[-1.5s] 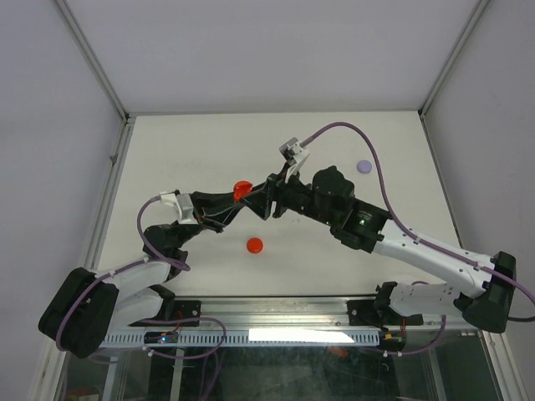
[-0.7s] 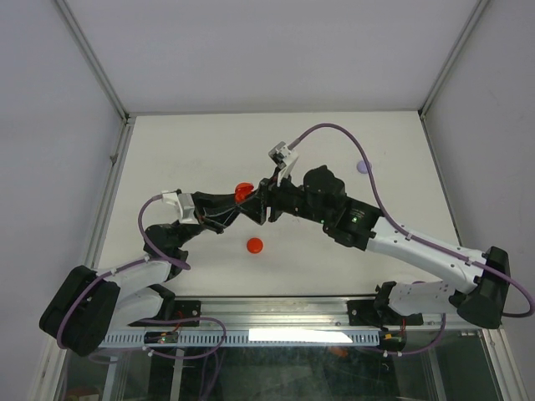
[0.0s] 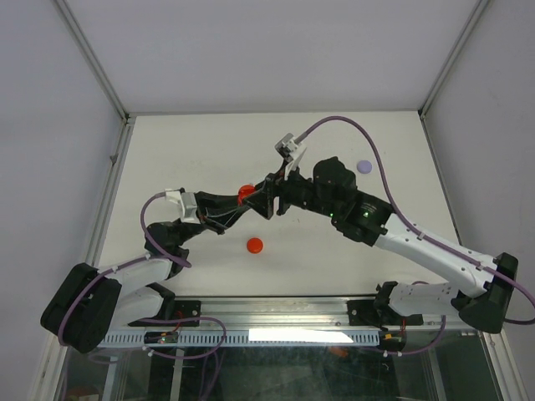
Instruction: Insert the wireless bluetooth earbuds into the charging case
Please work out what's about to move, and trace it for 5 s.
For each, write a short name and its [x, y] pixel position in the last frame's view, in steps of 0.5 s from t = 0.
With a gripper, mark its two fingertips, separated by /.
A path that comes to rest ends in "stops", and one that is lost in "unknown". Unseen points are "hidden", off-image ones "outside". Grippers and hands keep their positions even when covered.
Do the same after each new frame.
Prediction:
red charging case: [247, 195] [250, 201] [254, 207] [255, 205] [255, 201] [255, 205] [255, 209] [255, 210] [256, 210] [254, 200] [243, 209]
robot's left gripper: [248, 197]/[250, 202] [256, 207]/[257, 213] [257, 210]/[258, 216] [257, 211]/[258, 216] [255, 203]/[256, 209] [257, 210]/[258, 215] [257, 212]/[258, 218] [257, 212]/[258, 218] [258, 213]/[258, 218] [257, 201]/[258, 205] [241, 208]/[244, 206]
robot's right gripper: [243, 199]/[254, 187] [246, 203]/[256, 190] [247, 210]/[255, 197] [248, 212]/[255, 199] [253, 228]/[259, 214] [253, 213]/[262, 197] [250, 213]/[258, 198] [251, 215]/[258, 201] [255, 218]/[261, 203] [264, 220]/[271, 204] [284, 214]/[299, 202]

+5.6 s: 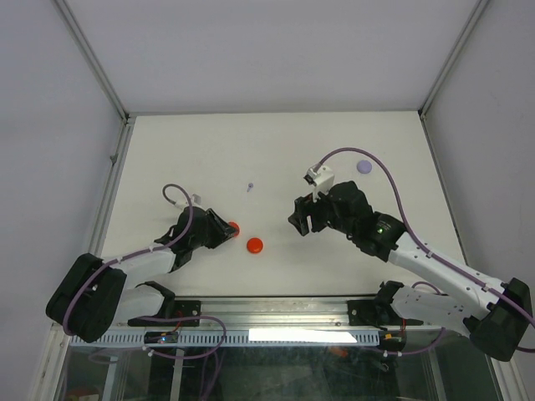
purple charging case: [364, 166] [364, 166] [364, 166] [364, 166] [364, 166] [363, 167] [362, 168] [359, 169] [354, 171] hidden [291, 185]
robot's left gripper: [230, 234]/[236, 230] [215, 234]/[237, 222] [188, 201]/[216, 192] [174, 197]/[204, 189] [165, 197]/[196, 189] [171, 195]/[200, 188] [177, 194]/[205, 188] [179, 195]/[207, 189] [181, 195]/[208, 190] [198, 193]/[221, 187] [227, 207]/[243, 198]
robot's right gripper: [290, 218]/[306, 207] [291, 222]/[311, 210] [295, 207]/[322, 197] [335, 169]/[362, 171] [356, 155]/[381, 156] [350, 167]/[372, 165] [348, 169]/[364, 166] [348, 173]/[364, 170] [350, 172]/[362, 170] [328, 180]/[340, 178] [293, 188]/[306, 185]

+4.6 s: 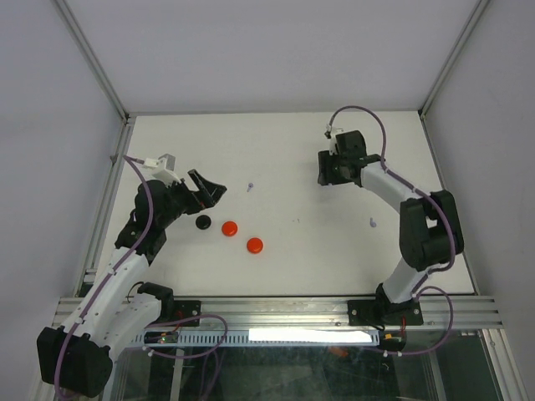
purple charging case: hidden [291, 185] [277, 192] [272, 195] [272, 196] [272, 206] [273, 219] [273, 224] [272, 223] [271, 221] [270, 219]
robot's left gripper: [204, 194]/[224, 187] [232, 206]/[247, 198] [246, 203]/[260, 195] [260, 197]/[272, 195] [269, 193]/[274, 194] [268, 200]/[271, 202] [273, 214]/[275, 218] [275, 219]/[277, 224] [274, 217]/[276, 227] [268, 218]/[272, 231] [273, 222]/[274, 225]
robot's right gripper: [320, 181]/[333, 179] [287, 191]/[299, 186] [267, 205]/[278, 197] [265, 202]/[277, 193] [266, 203]/[277, 194] [269, 207]/[284, 192] [276, 218]/[282, 196] [276, 229]/[276, 216] [276, 226]/[276, 225] [275, 224]/[275, 221] [274, 222]/[274, 219]

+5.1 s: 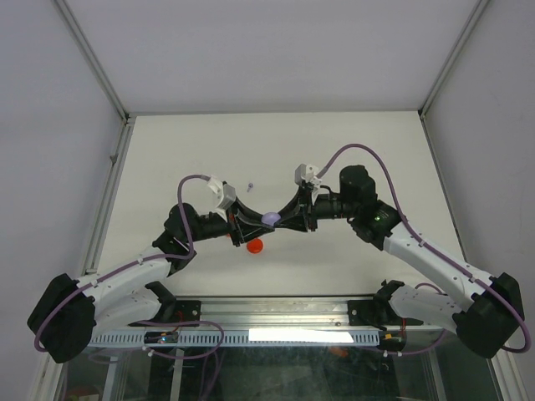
purple charging case: [270, 219] [268, 223] [267, 221] [263, 216] [244, 207] [223, 203] [221, 206] [221, 206] [223, 208] [228, 210] [232, 210]
robot's left gripper: [273, 222]/[274, 226] [271, 225]/[272, 230] [270, 228]/[271, 233] [266, 222]/[268, 226] [243, 210]/[246, 210] [225, 208]/[229, 207] [224, 212]/[227, 211] [224, 212]/[228, 212] [225, 214]/[229, 213] [232, 215]/[235, 216] [235, 216]/[238, 216]
robot's right gripper: [274, 223]/[274, 218] [273, 224]/[274, 212] [274, 213]/[278, 201] [282, 202]/[293, 189] [301, 201]/[318, 196] [269, 202]/[283, 198] [246, 187]/[259, 184] [250, 186]/[255, 184] [268, 198]/[269, 198] [296, 227]/[298, 226] [291, 229]/[300, 226]

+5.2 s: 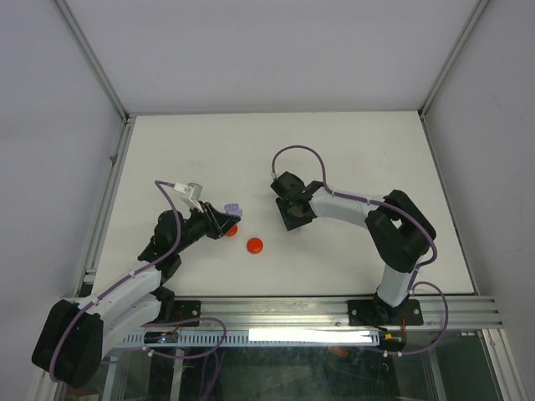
purple charging case: [233, 211] [237, 208] [246, 204] [254, 201] [258, 201] stops
robot's left gripper: [235, 216]/[238, 217] [240, 214]/[243, 215] [248, 209]/[251, 212] [259, 203]/[261, 208] [262, 204]/[264, 210] stops
robot's right gripper: [291, 227]/[298, 224] [295, 226]/[298, 224] [288, 198]/[291, 196] [267, 194]/[269, 192] [257, 199]/[259, 196] [255, 199]/[257, 197] [255, 200]/[258, 198] [255, 200]/[258, 198] [255, 200]/[258, 197] [256, 202]/[259, 199] [254, 206]/[265, 197]

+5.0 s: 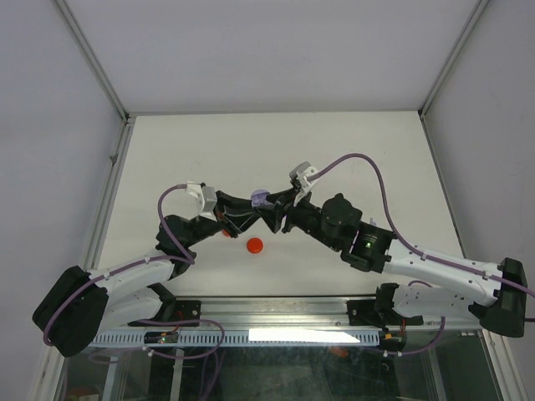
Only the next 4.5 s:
purple charging case: [261, 199] [255, 207] [251, 207] [250, 209] [248, 212] stops
purple earbud: [258, 202] [252, 210] [248, 209] [247, 212] [246, 215] stops
robot's left gripper: [265, 204]/[267, 208] [258, 211]/[260, 215] [254, 211]/[257, 215] [253, 215]/[256, 218] [252, 217]/[254, 221] stops
robot's right gripper: [255, 206]/[266, 197] [281, 211]/[301, 201] [333, 211]/[355, 213] [362, 214]/[378, 221] [368, 220]/[378, 226] [368, 218]/[373, 221] [348, 214]/[352, 215] [319, 223]/[323, 223] [318, 227]/[327, 225] [323, 221]/[331, 219]

